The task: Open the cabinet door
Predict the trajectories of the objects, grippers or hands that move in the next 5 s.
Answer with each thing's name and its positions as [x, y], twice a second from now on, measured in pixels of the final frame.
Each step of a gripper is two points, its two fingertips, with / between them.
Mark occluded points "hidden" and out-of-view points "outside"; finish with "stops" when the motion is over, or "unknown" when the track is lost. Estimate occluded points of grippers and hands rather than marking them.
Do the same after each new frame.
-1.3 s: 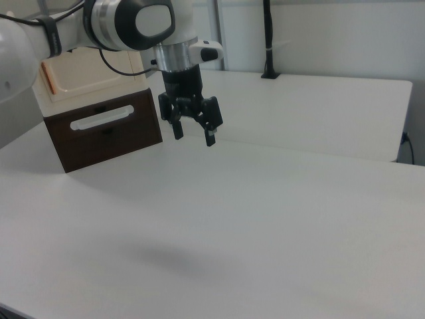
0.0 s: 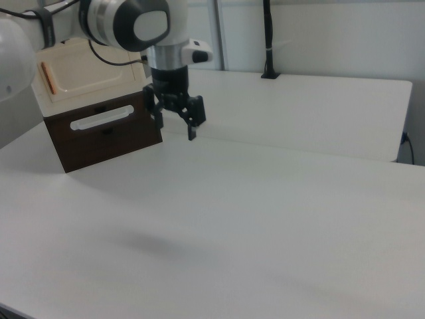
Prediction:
cream cabinet door with orange handle: [87, 67] [87, 67] [87, 67] [87, 67] [87, 67] [87, 67] [87, 68] [88, 68] [91, 71] [97, 73] [106, 74]
gripper: [193, 139]/[163, 130] [139, 102]/[109, 100] [93, 82]/[65, 88] [73, 78]/[49, 85] [67, 74]/[45, 81] [55, 70]/[43, 73] [51, 75]/[45, 77] [51, 77]/[45, 78] [54, 82]/[48, 83] [88, 81]/[70, 82] [152, 98]/[119, 96]

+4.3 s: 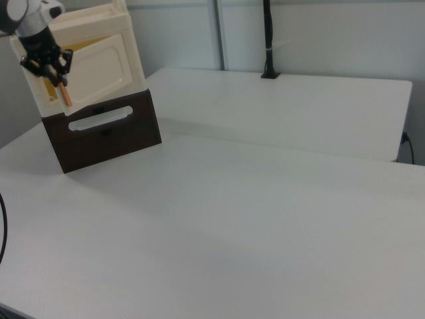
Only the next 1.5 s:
cream cabinet door with orange handle: [93, 72] [102, 73] [112, 74] [121, 75]
gripper: [66, 84]/[58, 85] [126, 87]/[94, 88] [180, 114]/[148, 109] [178, 119]/[148, 113]

